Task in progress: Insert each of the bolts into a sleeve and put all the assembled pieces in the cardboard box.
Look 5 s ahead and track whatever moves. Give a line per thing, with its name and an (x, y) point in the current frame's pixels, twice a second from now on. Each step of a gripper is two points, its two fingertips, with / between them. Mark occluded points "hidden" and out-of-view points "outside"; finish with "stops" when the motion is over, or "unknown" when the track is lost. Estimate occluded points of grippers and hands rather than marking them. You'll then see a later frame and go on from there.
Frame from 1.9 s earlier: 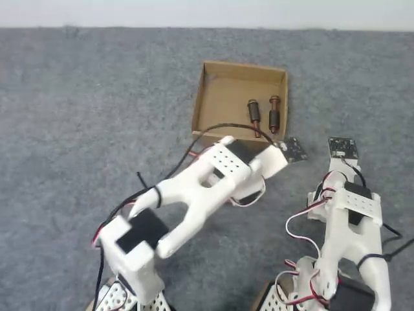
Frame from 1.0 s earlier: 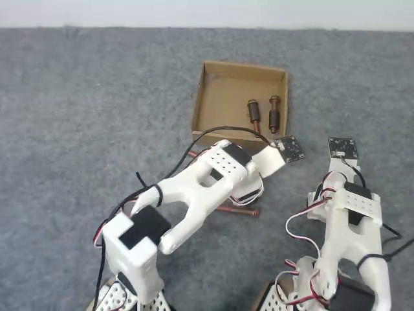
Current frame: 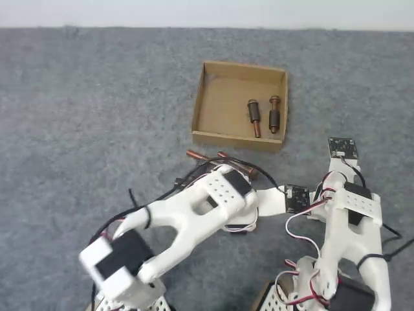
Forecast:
copper bolt: hidden hidden hidden hidden hidden hidden (219, 193) (219, 193) (220, 193) (215, 191) (201, 184)
left gripper: (226, 209)/(227, 225) (230, 208)/(231, 224) (235, 210)/(236, 223) (236, 213)/(237, 220) (234, 207)/(237, 214) (230, 197)/(234, 203) (226, 187)/(231, 192) (223, 181)/(232, 189) (224, 181)/(233, 189) (220, 180)/(225, 184) (203, 174)/(209, 177)
right gripper: (322, 204)/(332, 205) (323, 204)/(333, 205) (332, 206)/(342, 208) (346, 208)/(356, 212) (346, 208)/(356, 212) (346, 208)/(356, 212) (346, 208)/(356, 212) (346, 208)/(356, 212) (346, 208)/(355, 212) (344, 206)/(354, 209) (341, 201)/(351, 204)

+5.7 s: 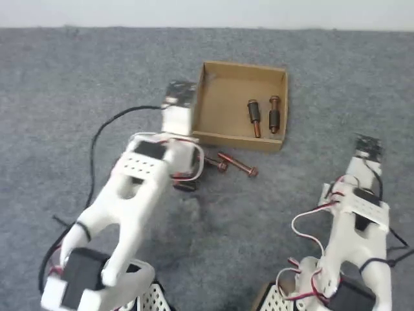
copper bolt: (180, 176) (134, 191) (118, 198) (118, 197) (118, 196) (116, 194) hidden (160, 101) (179, 111) (186, 119) (190, 125)
black sleeve: hidden hidden hidden (230, 110) (211, 123) (205, 153) (201, 161) stops
left gripper: (179, 165)/(185, 167) (127, 179)/(134, 178) (111, 185)/(118, 183) (111, 185)/(118, 182) (111, 184)/(118, 182) (108, 181)/(115, 178) (108, 151)/(115, 147) (146, 109)/(156, 107) (173, 110)/(185, 112) (181, 118)/(193, 120) (184, 124)/(196, 126)
right gripper: (336, 195)/(346, 198) (298, 163)/(309, 162) (256, 127)/(268, 123) (224, 114)/(236, 109) (205, 126)/(218, 120) (198, 157)/(212, 148) (195, 165)/(208, 156) stops

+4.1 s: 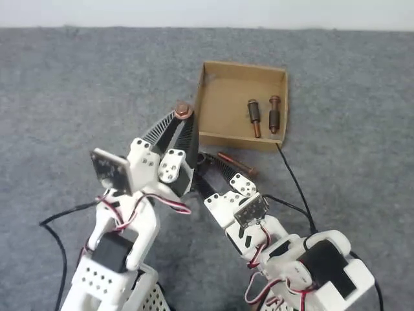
copper bolt: (184, 113) (187, 120) (190, 126) (193, 133) (195, 138) (197, 144) (199, 150) (203, 154) (204, 155) (208, 152) (213, 151)
black sleeve: (201, 161) (201, 161) (202, 160) (203, 160) hidden hidden hidden hidden hidden (210, 157) (213, 155)
left gripper: (178, 113)/(190, 115) (181, 119)/(193, 121) (185, 125)/(197, 128) (188, 132)/(200, 134) (190, 137)/(202, 139) (191, 142)/(203, 144) (193, 148)/(205, 150) (196, 146)/(213, 152) (194, 133)/(213, 137) (183, 128)/(191, 129) (149, 145)/(153, 145)
right gripper: (194, 166)/(208, 156) (195, 165)/(209, 155) (196, 164)/(209, 155) (197, 163)/(210, 154) (197, 163)/(210, 154) (197, 163)/(211, 154) (197, 163)/(211, 154) (200, 162)/(213, 153) (200, 162)/(213, 153) (202, 160)/(217, 151) (207, 158)/(220, 149)

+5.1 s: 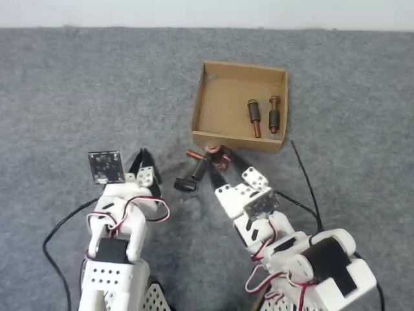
copper bolt: (213, 151) (247, 119) (247, 89) (245, 84) (254, 93) (261, 106) hidden hidden hidden hidden (257, 119)
black sleeve: (214, 155) (248, 121) (248, 91) (245, 84) (254, 92) hidden hidden hidden hidden hidden (257, 113)
copper bolt with black sleeve: (255, 118) (255, 118) (255, 118) hidden (255, 118) (254, 118) (253, 118) hidden hidden hidden (246, 118)
left gripper: (141, 149)/(145, 149) (137, 175)/(142, 175) (138, 179)/(142, 179) stops
right gripper: (208, 157)/(221, 148) (240, 122)/(256, 117) (240, 89)/(255, 84) (238, 86)/(252, 81) (249, 95)/(261, 92) (255, 108)/(267, 106) (250, 114)/(266, 111) (240, 122)/(258, 121) (224, 136)/(243, 136) (201, 154)/(220, 156) (192, 165)/(208, 168)

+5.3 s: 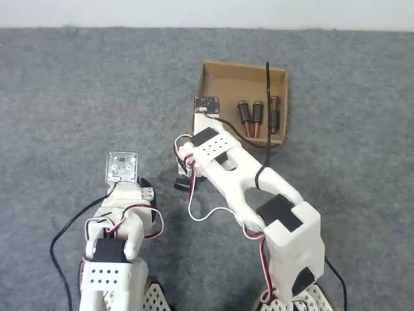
black sleeve: (200, 170) (226, 179) (253, 189) (280, 199) (298, 206) (302, 206) (302, 206) (302, 206) (304, 205) (306, 204) (308, 204)
left gripper: (138, 178)/(142, 179) (138, 178)/(142, 179) (138, 178)/(142, 179) (138, 178)/(142, 179) (138, 179)/(142, 180) (131, 171)/(135, 172) (141, 168)/(144, 173) (165, 173)/(165, 184) (179, 169)/(179, 182) (192, 163)/(190, 176) (204, 157)/(202, 171)
right gripper: (194, 168)/(206, 171) (221, 178)/(233, 180) (247, 189)/(259, 190) (274, 200)/(287, 200) (293, 206)/(304, 208) (297, 206)/(308, 209) (297, 206)/(308, 209) (297, 206)/(308, 209) (299, 206)/(310, 209) (301, 205)/(312, 208) (303, 204)/(314, 207)

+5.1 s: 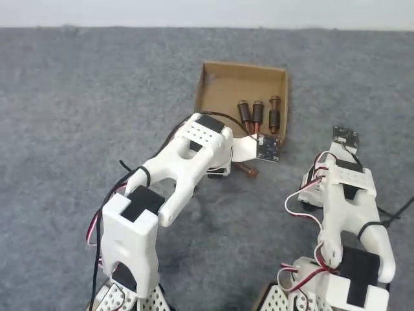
black sleeve: (309, 203) (309, 203) (309, 203) (309, 203) (308, 203) (308, 203) hidden (323, 89) (284, 76) (241, 101) (228, 123)
copper bolt: hidden hidden hidden (206, 179) (178, 165) (132, 141) (114, 146) stops
left gripper: (206, 155)/(204, 170) (208, 159)/(207, 167) (208, 164)/(212, 170) (209, 168)/(215, 173) (176, 156)/(182, 158) (128, 137)/(136, 135) (109, 142)/(118, 140) stops
right gripper: (303, 204)/(314, 207) (303, 204)/(314, 207) (303, 204)/(314, 207) (303, 204)/(314, 207) (303, 204)/(314, 207) (303, 204)/(314, 207) (315, 147)/(327, 149) (315, 90)/(329, 91) (276, 77)/(291, 75) (234, 102)/(249, 98) (221, 126)/(236, 120)

